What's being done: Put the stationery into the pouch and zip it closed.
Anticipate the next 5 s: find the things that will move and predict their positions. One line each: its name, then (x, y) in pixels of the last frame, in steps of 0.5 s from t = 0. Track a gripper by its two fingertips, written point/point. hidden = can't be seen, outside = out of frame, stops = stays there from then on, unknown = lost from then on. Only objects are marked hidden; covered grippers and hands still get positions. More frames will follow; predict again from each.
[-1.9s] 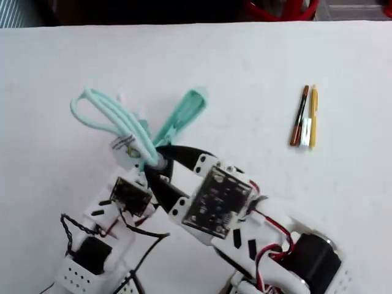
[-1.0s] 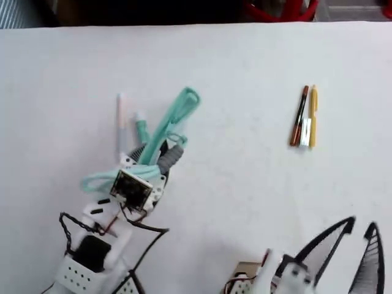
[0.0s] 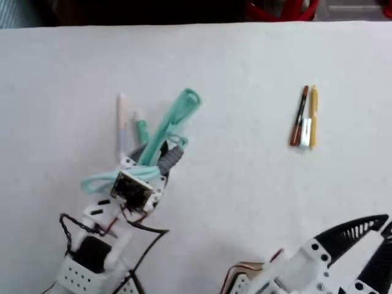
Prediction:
translucent pouch with teal zipper and strap: (167, 134) (175, 140) (181, 145) (178, 143) (183, 142) (182, 142) (177, 136) (176, 136) (177, 138) (176, 138) (174, 137)
left gripper: (160, 140)/(166, 142) (167, 146)/(173, 149) (172, 150)/(179, 154) (170, 148)/(176, 152) (170, 148)/(177, 152) (170, 148)/(176, 152) (165, 144)/(171, 147) stops
right gripper: (387, 216)/(391, 222) (287, 159)/(292, 160) (203, 112)/(209, 108) (188, 101)/(194, 98) (205, 102)/(210, 100) (206, 117)/(211, 114) (194, 136)/(199, 133) (181, 142)/(186, 137) (165, 151)/(169, 146) (147, 163)/(151, 157) (133, 172)/(137, 166)

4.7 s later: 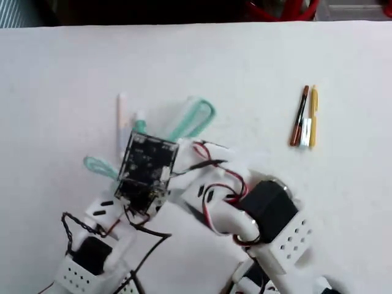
translucent pouch with teal zipper and strap: (175, 137) (172, 136) (171, 136) (171, 136) (171, 136) (171, 136) (171, 136) (171, 136) (171, 137) (167, 134) (163, 132)
left gripper: (165, 144)/(171, 147) (162, 145)/(169, 148) (160, 145)/(167, 148) (160, 145)/(167, 148) (160, 145)/(167, 148) (160, 145)/(167, 148) (160, 145)/(167, 148) (160, 145)/(167, 148) (161, 145)/(168, 148) (158, 142)/(165, 145) (155, 139)/(162, 141)
right gripper: (138, 169)/(141, 164) (131, 174)/(134, 168) (127, 178)/(130, 172) (127, 180)/(130, 174) (127, 180)/(130, 174) (127, 180)/(130, 174) (127, 180)/(130, 174) (127, 180)/(130, 174) (127, 181)/(130, 175) (169, 158)/(179, 151) (210, 135)/(228, 127)

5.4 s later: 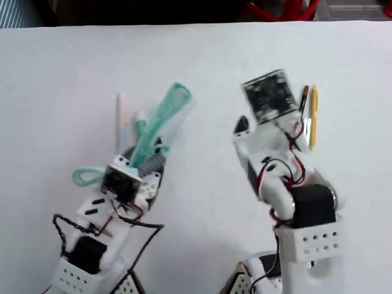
translucent pouch with teal zipper and strap: (159, 130) (170, 143) (175, 145) (175, 138) (178, 130) (185, 130) (174, 130) (172, 129) (179, 128) (183, 127) (183, 127)
yellow pen: (314, 116) (314, 116) (314, 116) (314, 116) (314, 116) (314, 116) (314, 116) (314, 116) (314, 116) (314, 116) (317, 109)
left gripper: (153, 137)/(160, 138) (160, 153)/(167, 156) (164, 155)/(172, 158) (167, 146)/(176, 150) (169, 136)/(177, 140) (171, 143)/(179, 146) (158, 138)/(166, 141) (155, 136)/(163, 139) (163, 139)/(171, 143) (168, 142)/(176, 145) (168, 142)/(176, 145)
right gripper: (243, 116)/(268, 108) (255, 117)/(266, 114) (244, 120)/(249, 119) (218, 125)/(223, 124) (215, 125)/(220, 124) (229, 123)/(234, 122) (267, 121)/(273, 120) (303, 113)/(312, 113) (308, 111)/(323, 113) (308, 112)/(322, 114) (312, 104)/(323, 106)

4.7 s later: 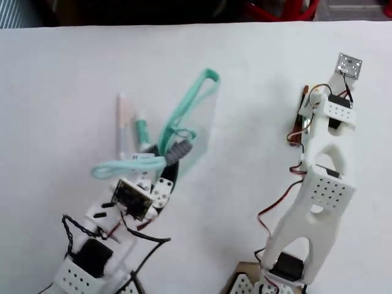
yellow pen: (314, 116) (319, 104) (324, 91) (303, 76) (245, 57) (208, 34) (195, 36) (197, 57) (192, 81) (191, 95) (189, 95)
right gripper: (308, 111)/(320, 113) (314, 99)/(324, 101) (320, 87)/(328, 89) (299, 77)/(307, 78) (239, 62)/(251, 60) (200, 29)/(214, 25) (187, 29)/(200, 24) (190, 56)/(202, 53) (202, 85)/(232, 73) (247, 80)/(286, 74) (198, 99)/(220, 95)

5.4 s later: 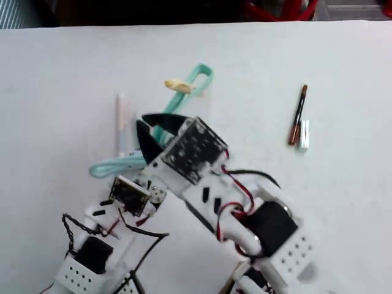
yellow pen: (187, 93) (202, 84) (201, 116) stops
light blue and white eraser: (304, 135) (304, 135) (304, 135) hidden hidden (304, 135) (301, 134) (298, 133) (297, 133) (295, 135) (294, 133)
right gripper: (137, 121)/(143, 116) (178, 50)/(183, 48) (231, 55)/(236, 53) (292, 83)/(298, 82) (301, 97)/(310, 99) (301, 113)/(318, 118) (296, 118)/(313, 123) (293, 120)/(309, 126) (293, 121)/(306, 126) (292, 124)/(304, 128) (290, 122)/(302, 126)

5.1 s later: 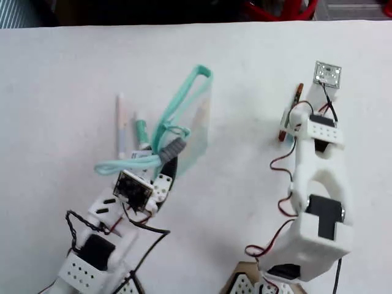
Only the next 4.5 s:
light blue and white eraser: (293, 132) hidden hidden hidden (212, 54) (195, 43) (202, 70) hidden hidden hidden
right gripper: (289, 122)/(301, 126) (289, 125)/(302, 128) (263, 100)/(277, 99) (230, 69)/(247, 63) (200, 42)/(218, 33) (182, 33)/(199, 24) (190, 63)/(206, 55) (187, 72)/(209, 60) (201, 65)/(228, 52) (254, 60)/(288, 52)

